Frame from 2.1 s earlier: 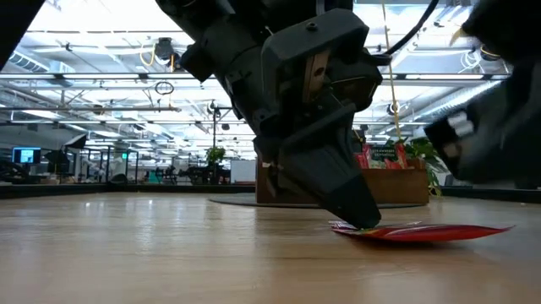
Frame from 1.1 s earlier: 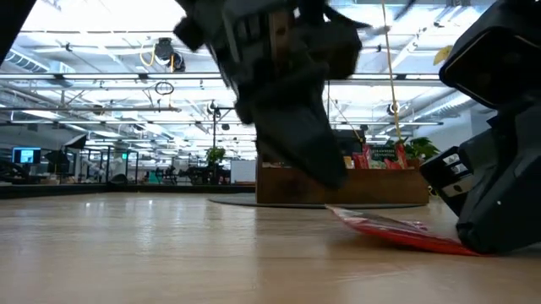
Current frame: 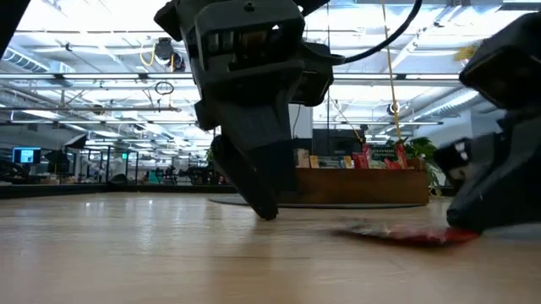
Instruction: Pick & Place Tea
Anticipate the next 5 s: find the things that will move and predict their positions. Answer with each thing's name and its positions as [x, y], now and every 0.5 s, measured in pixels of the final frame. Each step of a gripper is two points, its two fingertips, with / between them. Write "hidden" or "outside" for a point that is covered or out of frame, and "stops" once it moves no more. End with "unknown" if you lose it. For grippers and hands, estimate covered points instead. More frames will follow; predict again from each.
red strawberry tea packet: [404, 233] [401, 231] [364, 230] [363, 229] [345, 216] [343, 212] [344, 210] [335, 159] [314, 42] [327, 69] [341, 90]
robot's left gripper: [262, 226]/[276, 207] [292, 216]/[318, 192] [289, 222]/[316, 204] [288, 229]/[316, 211] [278, 232]/[305, 223] [286, 229]/[314, 218] [320, 215]/[332, 209] [315, 187]/[315, 187] [292, 31]/[292, 31] [310, 60]/[311, 60] [317, 74]/[317, 74]
robot's right gripper: [445, 241]/[445, 241] [433, 174]/[433, 174] [429, 276]/[429, 276] [438, 187]/[438, 187] [395, 241]/[395, 241] [391, 282]/[391, 282] [393, 285]/[393, 285] [398, 259]/[398, 259] [402, 51]/[401, 52] [348, 33]/[337, 58] [328, 51]/[321, 69]

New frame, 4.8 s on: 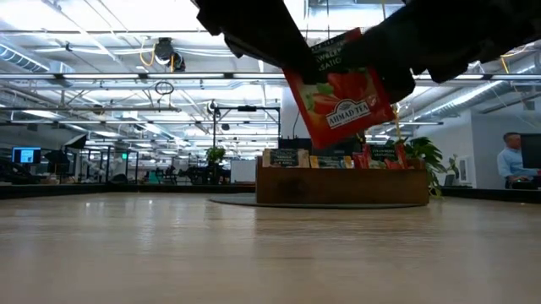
red strawberry tea packet: [338, 89] [346, 90] [354, 91] [372, 72] [400, 40] [412, 34] [408, 35] [405, 35] [398, 59] [391, 66] [402, 69]
robot's left gripper: [316, 75]/[316, 75] [320, 72]/[320, 72] [317, 73]/[320, 69] [302, 1]/outside outside outside [369, 2]/outside [369, 15]/outside [363, 35]/[363, 34] [361, 41]/[361, 41] [360, 43]/[362, 40]
robot's right gripper: [333, 62]/[323, 85] [328, 62]/[327, 63] [335, 77]/[335, 77] [345, 63]/[345, 63] outside outside [399, 7]/[399, 7] [398, 11]/[398, 11] [392, 36]/[388, 40] [389, 32]/[375, 50] [376, 50]/[375, 50]

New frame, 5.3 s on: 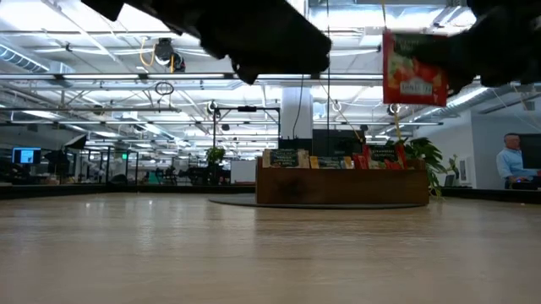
red strawberry tea packet: [415, 69] [391, 128] [390, 152] [385, 155] [385, 163] [384, 170] stops
robot's left gripper: [337, 60]/[340, 47] [301, 50]/[300, 48] [290, 56]/[289, 55] [290, 56]/[289, 56] [288, 61]/[287, 59] [275, 85]/[274, 84] [249, 44]/[248, 43] [180, 34]/[180, 33] [132, 52]/[132, 52] [119, 67]/[119, 67] [117, 66]/[117, 66]
robot's right gripper: [406, 52]/[406, 52] [384, 113]/[384, 113] [377, 141]/[377, 141] [366, 148]/[366, 148] [364, 163]/[364, 163] [361, 151]/[360, 153] [372, 88]/[369, 92] [398, 88]/[398, 88] [407, 82]/[407, 82] [408, 104]/[408, 104] [417, 94]/[417, 94]

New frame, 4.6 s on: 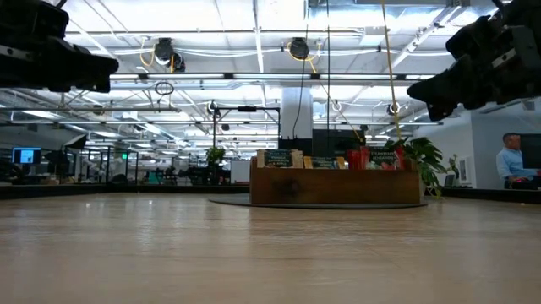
robot's left gripper: [117, 66]/[117, 66] [117, 66]/[117, 66] [118, 69]/[118, 69] [119, 84]/[119, 84] stops
robot's right gripper: [410, 111]/[410, 111] [418, 96]/[418, 96] [421, 88]/[421, 88] [424, 96]/[424, 96] [429, 94]/[429, 94] stops

